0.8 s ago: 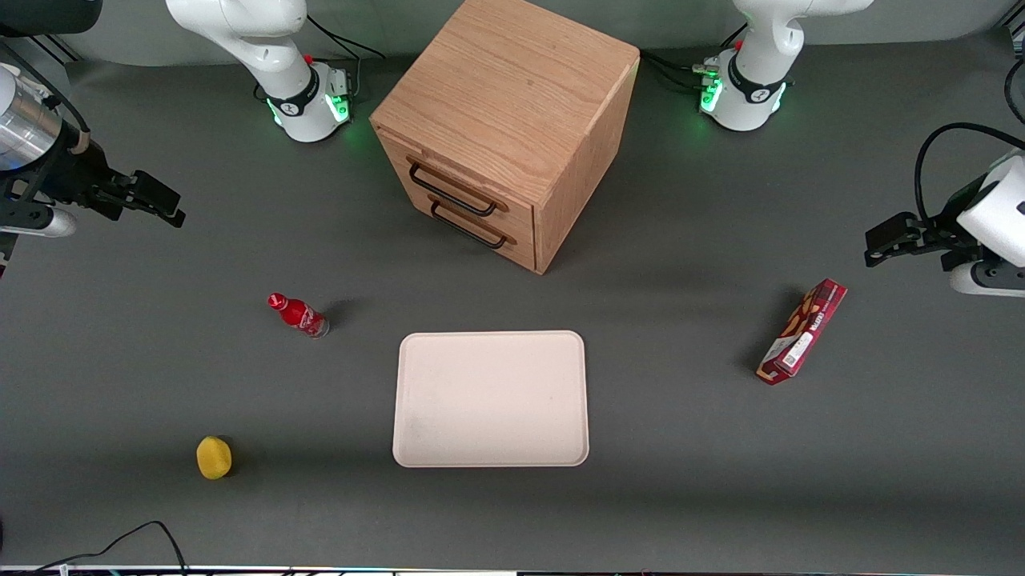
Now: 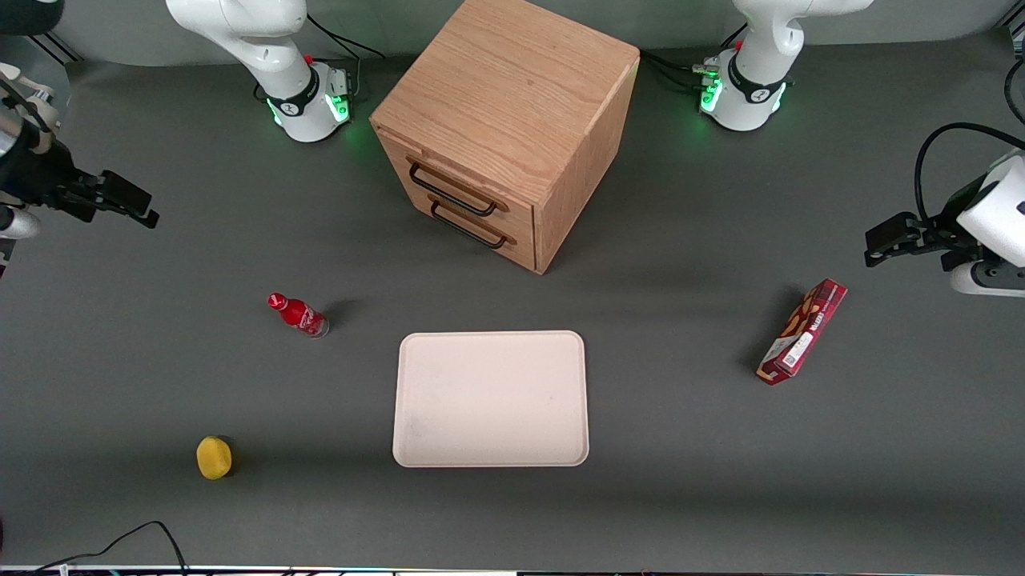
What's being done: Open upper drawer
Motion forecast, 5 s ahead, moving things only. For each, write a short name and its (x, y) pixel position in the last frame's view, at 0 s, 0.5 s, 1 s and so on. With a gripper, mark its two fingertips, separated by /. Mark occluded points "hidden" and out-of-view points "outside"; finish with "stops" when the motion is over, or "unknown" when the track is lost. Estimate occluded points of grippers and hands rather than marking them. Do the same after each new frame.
upper wooden drawer: (490, 142) (490, 142) (490, 142) (490, 142) (490, 142) (490, 142) (490, 142) (490, 142) (488, 146) (481, 156) (472, 169)
gripper: (96, 218)/(155, 223) (114, 207)/(177, 191) (230, 200)/(278, 154) (335, 224)/(361, 170) (391, 243)/(411, 193) (418, 236)/(441, 191) (423, 232)/(446, 190) (425, 231)/(449, 190) (422, 236)/(446, 195) (413, 247)/(437, 206) (399, 267)/(426, 228)

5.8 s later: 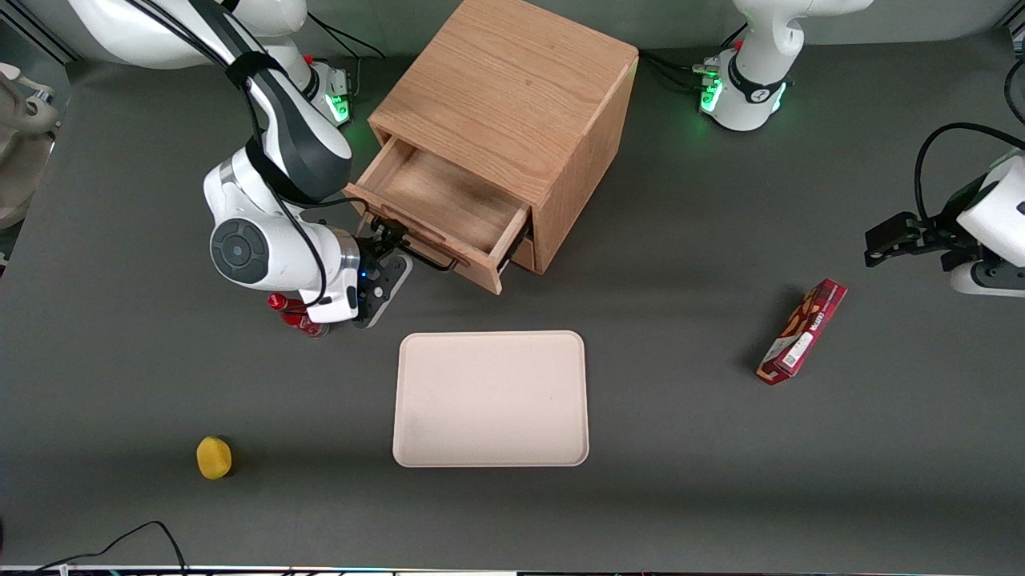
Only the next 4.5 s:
upper wooden drawer: (456, 190) (447, 203) (440, 213) (436, 220) stops
gripper: (379, 283)/(406, 244) (364, 295)/(391, 255) (342, 302)/(367, 260) (329, 310)/(355, 267) (302, 311)/(331, 265) (227, 249)/(287, 215) (166, 206)/(229, 208) (146, 184)/(193, 212) (132, 200)/(190, 219) (108, 198)/(170, 203)

